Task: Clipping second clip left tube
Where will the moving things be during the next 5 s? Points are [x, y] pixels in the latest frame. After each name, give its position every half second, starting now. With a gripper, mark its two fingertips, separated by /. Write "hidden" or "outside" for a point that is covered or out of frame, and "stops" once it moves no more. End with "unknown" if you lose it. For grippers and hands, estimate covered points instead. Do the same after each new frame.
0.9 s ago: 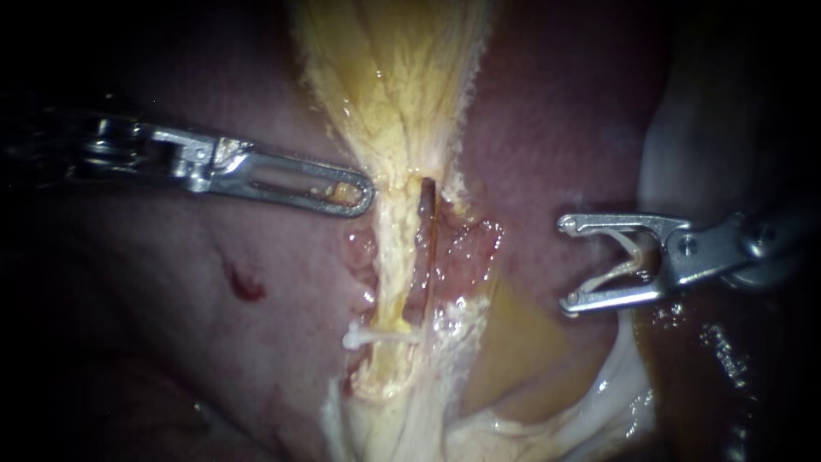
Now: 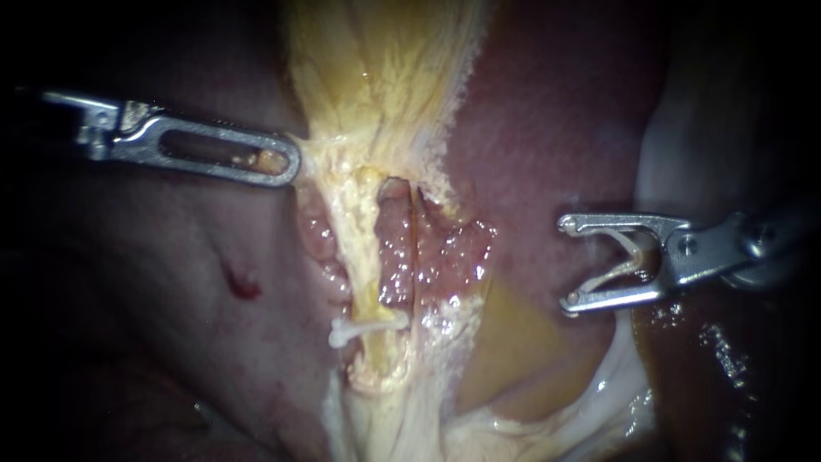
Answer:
white surgical clip: [612, 262] [571, 279] [476, 306] [435, 309] [438, 299] [407, 318] [366, 328] [348, 340] [351, 363] [348, 376] [344, 375]
white surgical clip: [367, 329] [367, 329] [368, 329] [370, 328] [371, 327] [370, 330] [358, 339] [350, 346] [349, 361] [346, 373] [350, 379]
pale yellow duct: [364, 273] [364, 273] [367, 273] [368, 273] [369, 273] [368, 275] [357, 278] [350, 283] [349, 293] [347, 300] [351, 300]
right gripper: [559, 223]/[562, 305] [520, 240]/[523, 325] [430, 271]/[429, 352] [392, 277]/[389, 353] [399, 271]/[395, 338] [374, 290]/[369, 357] [326, 299]/[328, 367] [298, 312]/[307, 377] [296, 334]/[312, 405] [292, 350]/[308, 416] [295, 361]/[307, 402]

